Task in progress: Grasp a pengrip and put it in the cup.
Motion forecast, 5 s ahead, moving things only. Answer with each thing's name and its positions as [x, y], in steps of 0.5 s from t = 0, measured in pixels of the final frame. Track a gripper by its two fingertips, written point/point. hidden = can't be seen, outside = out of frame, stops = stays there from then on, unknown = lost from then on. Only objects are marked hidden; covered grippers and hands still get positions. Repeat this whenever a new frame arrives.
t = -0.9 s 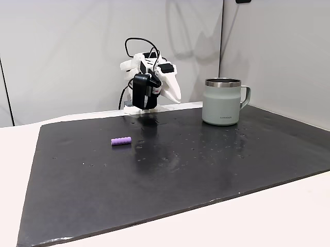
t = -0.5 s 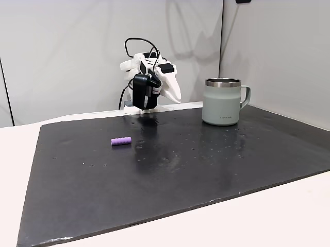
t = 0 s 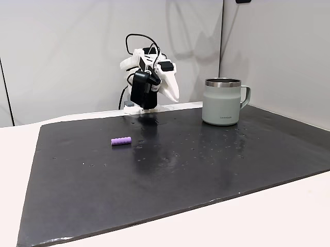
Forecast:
purple pen grip: [121, 141] [121, 141] [121, 141] [121, 141] [121, 141] [121, 141] [121, 141] [121, 141] [119, 120] [119, 84] [118, 47]
white robot gripper: [178, 99]/[177, 102] [166, 85]/[162, 90] [153, 72]/[148, 79] [141, 79]/[137, 82] [128, 103]/[122, 101] [121, 126]/[113, 120] [124, 144]/[116, 137] [118, 146]/[114, 140] [115, 123]/[113, 119] [114, 86]/[113, 83] [113, 46]/[111, 44]

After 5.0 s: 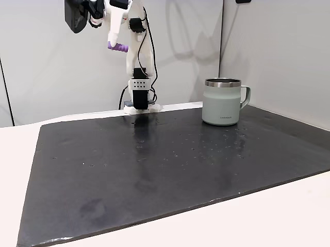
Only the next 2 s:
purple pen grip: [118, 47] [168, 38] [203, 42] [221, 51] [225, 60]
white robot gripper: [113, 46]/[111, 44] [164, 38]/[160, 38] [202, 42]/[198, 44] [222, 48]/[217, 51] [232, 44]/[219, 51]

